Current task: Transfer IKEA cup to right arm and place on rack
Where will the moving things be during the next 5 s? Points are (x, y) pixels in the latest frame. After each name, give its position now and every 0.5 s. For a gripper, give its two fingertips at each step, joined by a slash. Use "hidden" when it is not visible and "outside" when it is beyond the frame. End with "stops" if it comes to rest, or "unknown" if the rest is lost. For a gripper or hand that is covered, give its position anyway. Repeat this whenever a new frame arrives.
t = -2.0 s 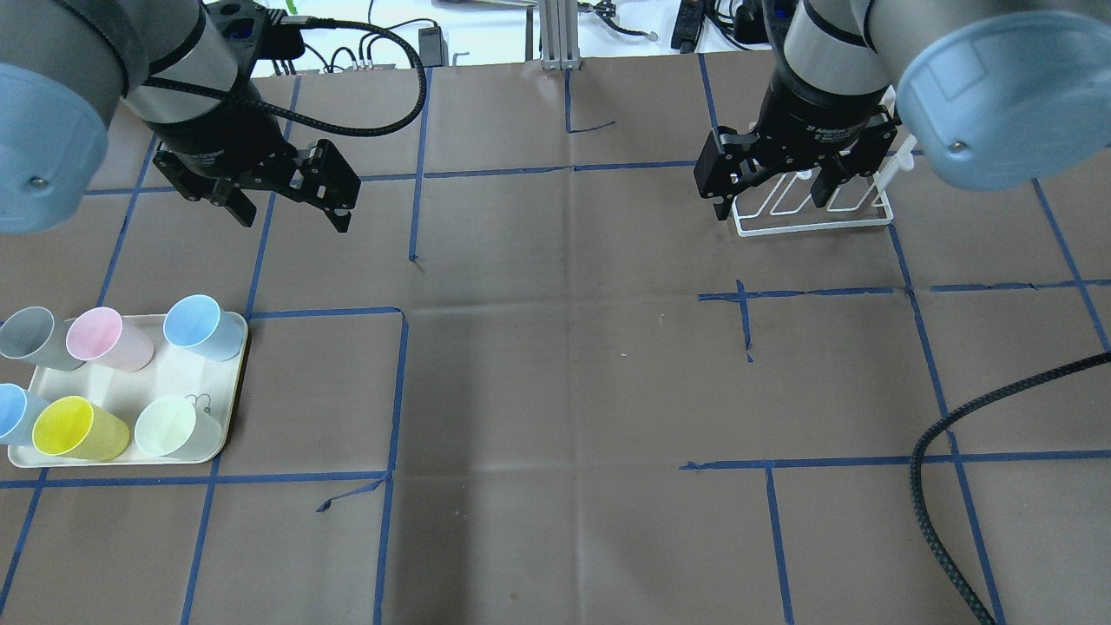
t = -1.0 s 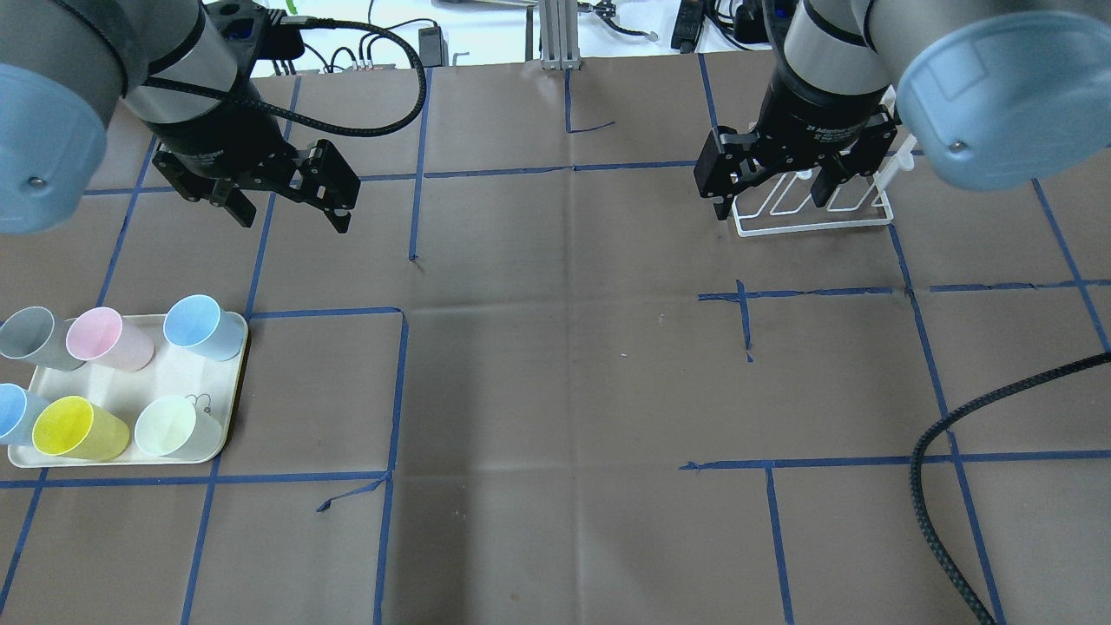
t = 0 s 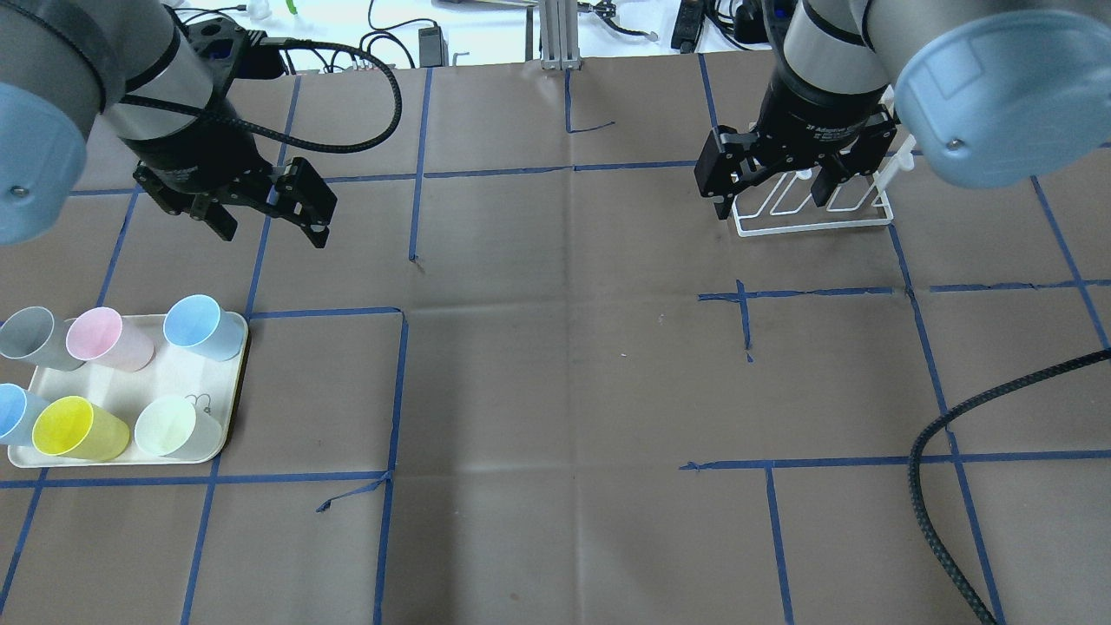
light blue cup: (205, 328) (205, 328) (205, 328) (205, 328) (205, 328) (205, 328) (205, 328) (204, 333) (205, 337) (168, 312) (109, 267)
robot's left gripper: (237, 234)/(321, 240) (168, 258)/(246, 265) (126, 275)/(199, 282) (157, 288)/(225, 295) (188, 311)/(250, 316) (196, 326)/(256, 330) (189, 330)/(249, 333) (203, 333)/(246, 335) (227, 336)/(229, 336) (193, 317)/(195, 317) (135, 260)/(137, 260)
robot's right gripper: (722, 213)/(811, 202) (723, 210)/(812, 199) (724, 209)/(812, 198) (724, 209)/(812, 198) (724, 211)/(812, 200) (724, 212)/(812, 201) (724, 210)/(812, 199) (724, 210)/(812, 199) (724, 211)/(812, 200) (723, 211)/(811, 199) (692, 190)/(777, 184)

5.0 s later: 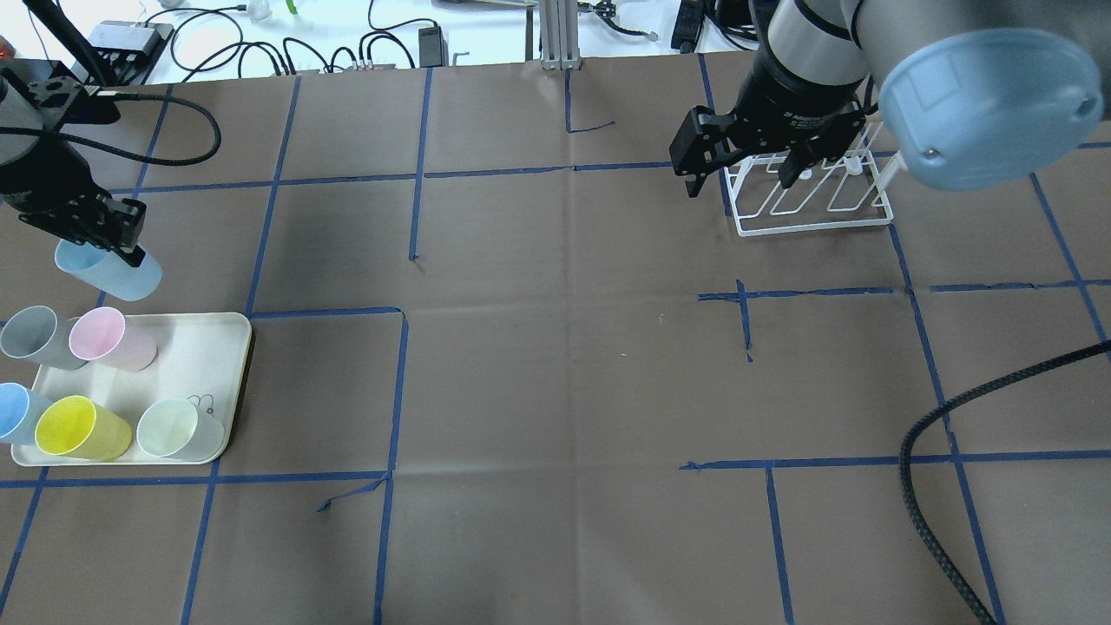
light blue cup: (109, 267) (145, 210) (241, 149) (314, 131) (401, 123) (444, 139) (462, 152) (476, 157) (489, 162) stops
robot's left gripper: (135, 260)/(137, 260) (171, 204)/(173, 204) (264, 151)/(266, 151) (336, 140)/(338, 141) (418, 137)/(420, 138) (466, 164)/(468, 165) (483, 169)/(485, 170) (499, 176)/(500, 177) (507, 179)/(509, 180) stops
robot's right gripper: (692, 190)/(777, 184) (622, 161)/(695, 161) (571, 166)/(637, 167) (556, 142)/(622, 140) (528, 101)/(589, 128) (547, 47)/(584, 114) (620, 35)/(629, 113) (630, 80)/(631, 152) (583, 132)/(590, 199) (565, 140)/(572, 207) (545, 139)/(551, 207)

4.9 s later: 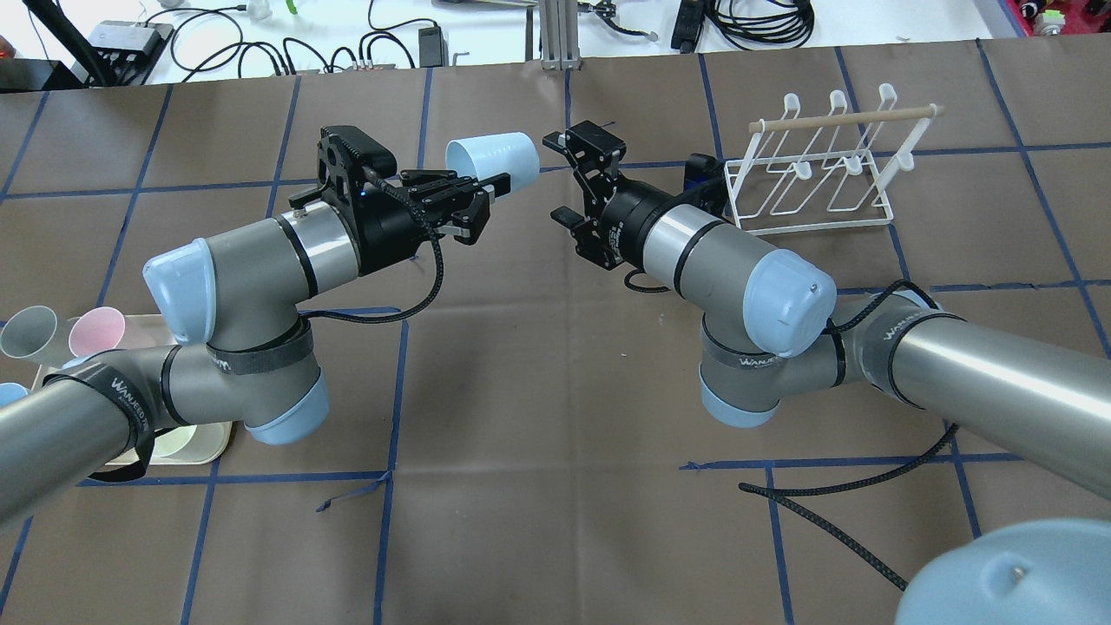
light blue cup: (493, 163) (494, 164) (497, 166) (499, 168) (499, 170) (498, 172) (497, 172) (499, 170) (535, 152) (597, 124) (661, 97)
robot's left gripper: (507, 178)/(509, 179) (508, 179)/(510, 180) (510, 180)/(512, 181) (515, 182)/(517, 183) (515, 183)/(517, 184) (515, 183)/(517, 184) (511, 180)/(518, 183) (487, 169)/(522, 187) (456, 159)/(508, 184) (367, 153)/(426, 168) (308, 141)/(371, 138)
robot's right gripper: (550, 140)/(557, 208) (533, 137)/(538, 207) (525, 131)/(530, 200) (513, 131)/(519, 200) (509, 129)/(515, 198) (503, 139)/(509, 192) (501, 142)/(507, 193) (502, 138)/(508, 190) (516, 124)/(522, 175) (575, 92)/(597, 129) (644, 69)/(684, 82)

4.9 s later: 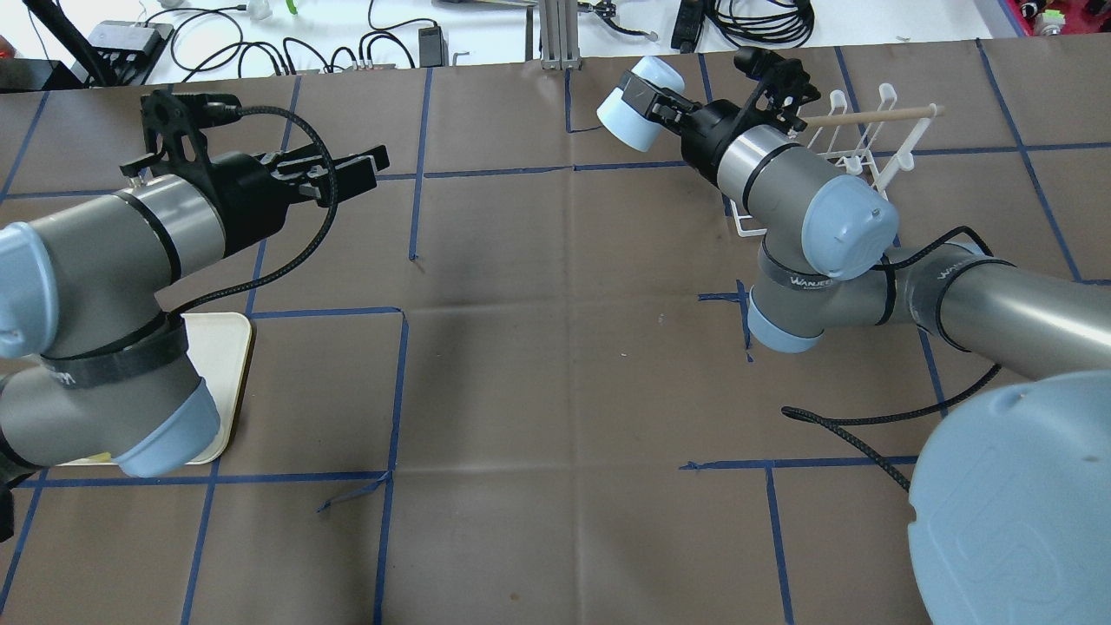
light blue cup: (641, 104) (710, 78) (780, 51) (805, 51) (804, 52) (798, 66) (796, 72) (792, 83) (774, 128) (779, 128) (784, 127)
robot's left gripper: (323, 150)/(385, 152) (283, 122)/(354, 107) (256, 171)/(341, 156) (235, 225)/(326, 219) (248, 250)/(336, 246) (246, 273)/(333, 272) (203, 297)/(285, 300) (124, 331)/(200, 333) (109, 375)/(182, 375) (138, 403)/(208, 402) (161, 428)/(227, 426)
robot's right gripper: (624, 78)/(660, 96) (694, 48)/(740, 49) (766, 29)/(815, 25) (784, 37)/(832, 35) (782, 38)/(829, 36) (777, 53)/(823, 51) (775, 64)/(820, 61) (774, 65)/(820, 62) (767, 68)/(829, 65) (769, 53)/(832, 50) (768, 7)/(838, 1)

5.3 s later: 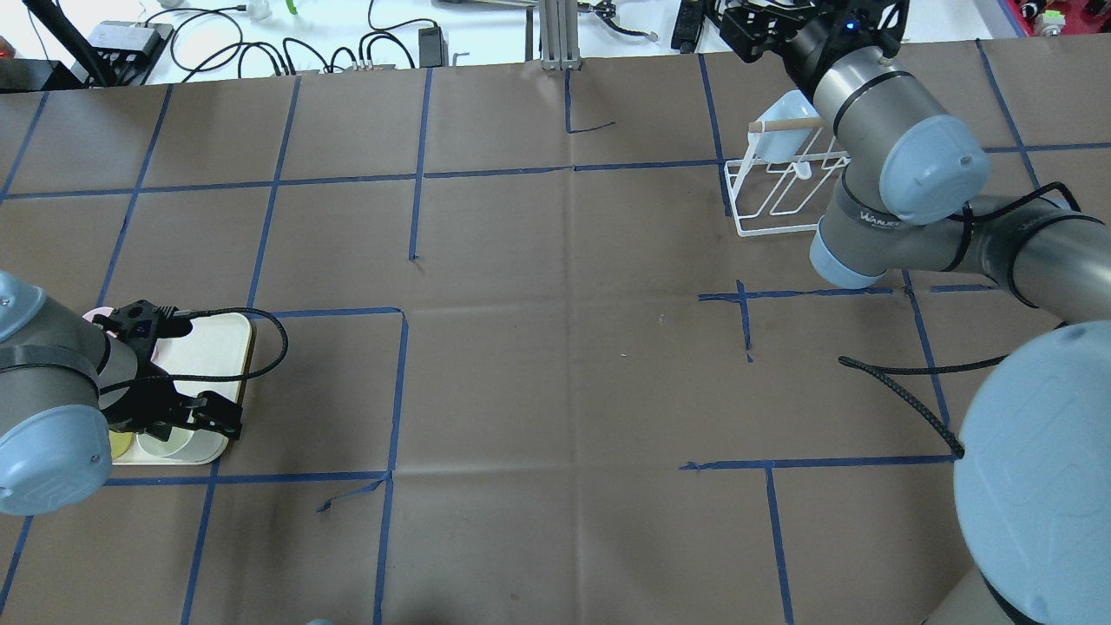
pale greenish-white cup: (179, 429) (174, 429) (169, 429) (158, 415) (111, 315) (64, 216) (146, 137) (240, 97) (321, 103) (402, 110) (435, 112)
robot's left gripper: (172, 434)/(237, 432) (175, 430)/(238, 429) (178, 434)/(217, 434) (181, 424)/(183, 424) (123, 356)/(125, 356) (74, 216)/(76, 217) (168, 114)/(170, 114) (254, 84)/(255, 84) (336, 85)/(337, 86) (413, 132)/(414, 133) (466, 152)/(468, 153)
robot's right gripper: outside outside outside/(681, 16) outside/(648, 32) outside/(619, 53) outside/(612, 64) (591, 4)/(605, 71) (583, 9)/(594, 78) (565, 38)/(575, 107) (573, 60)/(581, 128) (588, 75)/(594, 142)

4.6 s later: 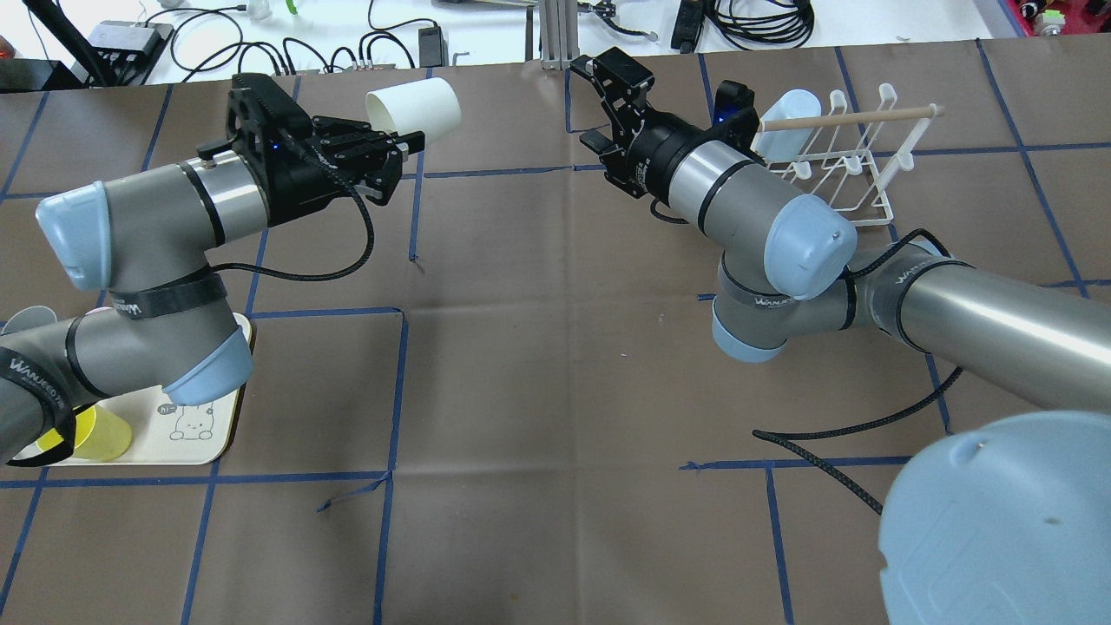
pale greenish-white cup: (413, 111) (439, 113) (465, 114) (474, 116) stops
robot's left gripper: (422, 136)/(424, 137) (470, 150)/(471, 151) (482, 138)/(483, 138) (488, 138)/(489, 139) stops
robot's right gripper: (577, 63)/(584, 131) (588, 76)/(594, 143) (588, 78)/(595, 145) (581, 86)/(588, 151) (543, 87)/(554, 151) (526, 89)/(537, 153) (513, 86)/(522, 151) (502, 85)/(512, 149) (488, 85)/(498, 151) (485, 83)/(495, 148) (481, 88)/(490, 143)

